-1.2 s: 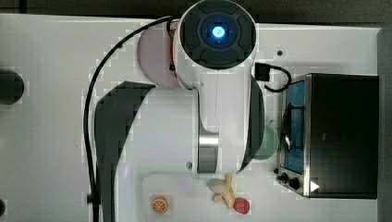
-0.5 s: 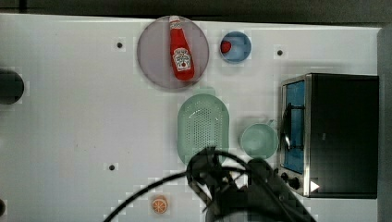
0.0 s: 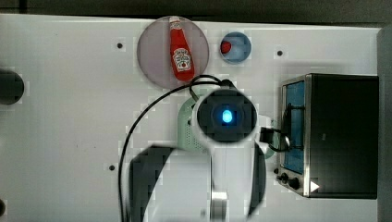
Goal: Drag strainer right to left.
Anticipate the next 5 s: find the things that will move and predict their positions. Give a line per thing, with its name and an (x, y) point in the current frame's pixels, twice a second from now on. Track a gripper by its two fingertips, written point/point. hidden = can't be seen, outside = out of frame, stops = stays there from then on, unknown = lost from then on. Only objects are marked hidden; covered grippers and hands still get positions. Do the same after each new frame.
green oval strainer: (203, 131) (203, 131) (203, 131) (203, 131) (198, 131) (180, 129) (162, 127) (144, 127) (133, 125) (117, 123) (100, 122)
gripper: (224, 150)/(203, 120) (212, 148)/(202, 121) (204, 132)/(201, 107) (193, 147)/(189, 123) (189, 148)/(186, 123) (174, 145)/(174, 121) (147, 146)/(146, 121) (130, 143)/(129, 118) (116, 139)/(117, 115) (104, 138)/(105, 114) (84, 136)/(83, 111)

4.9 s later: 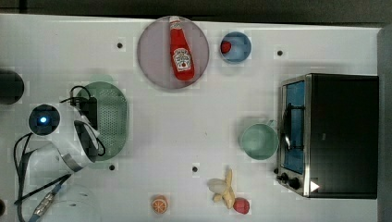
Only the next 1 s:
green oval strainer: (102, 121) (95, 125) (90, 126)
gripper: (87, 135)/(87, 110) (82, 141)/(82, 117) (73, 143)/(73, 118)

